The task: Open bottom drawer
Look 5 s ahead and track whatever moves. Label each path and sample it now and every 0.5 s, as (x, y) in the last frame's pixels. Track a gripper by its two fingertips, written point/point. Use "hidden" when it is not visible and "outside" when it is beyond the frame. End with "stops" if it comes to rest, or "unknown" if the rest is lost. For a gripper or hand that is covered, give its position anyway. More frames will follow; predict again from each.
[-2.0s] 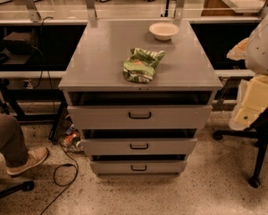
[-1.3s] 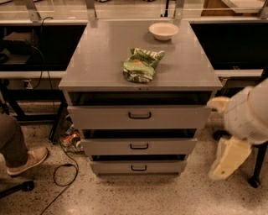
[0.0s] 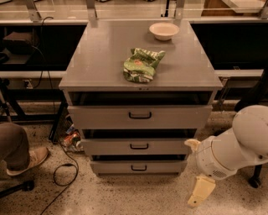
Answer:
white robot gripper with yellow fingers: (185, 142)/(190, 205) (182, 152)/(186, 205) (178, 159)/(181, 207) (175, 163)/(177, 208) (174, 166)/(177, 208) (173, 169)/(177, 207) (174, 169)/(177, 206) (169, 165)/(173, 201) (165, 162)/(169, 197) (162, 159)/(166, 191) (161, 156)/(163, 187)

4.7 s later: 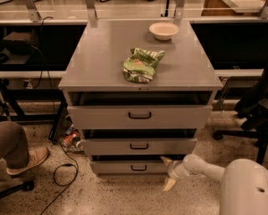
gray drawer with black handle: (138, 165) (138, 165) (138, 165) (138, 166) (138, 168) (138, 168) (138, 169) (138, 173) (137, 174) stops
white robot gripper with yellow fingers: (161, 157)/(165, 190) (160, 155)/(163, 186) (160, 156)/(160, 180) (160, 158)/(159, 173) (159, 162)/(159, 173) (159, 162)/(159, 173) (160, 164)/(160, 175) (161, 172)/(160, 184) (161, 176)/(160, 187) stops

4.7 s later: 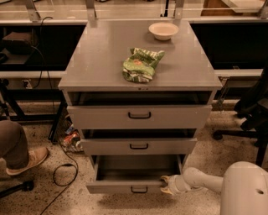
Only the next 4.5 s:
gray drawer with black handle: (137, 175) (137, 176) (137, 177) (137, 179) (137, 180) stops
white robot gripper with yellow fingers: (161, 177)/(161, 189) (161, 178)/(161, 190) (162, 181)/(161, 193) (162, 185)/(161, 197) (163, 188)/(162, 200) (163, 188)/(162, 200) (163, 188)/(162, 200) (163, 190)/(163, 202) (163, 191)/(163, 204) (163, 192)/(162, 207)

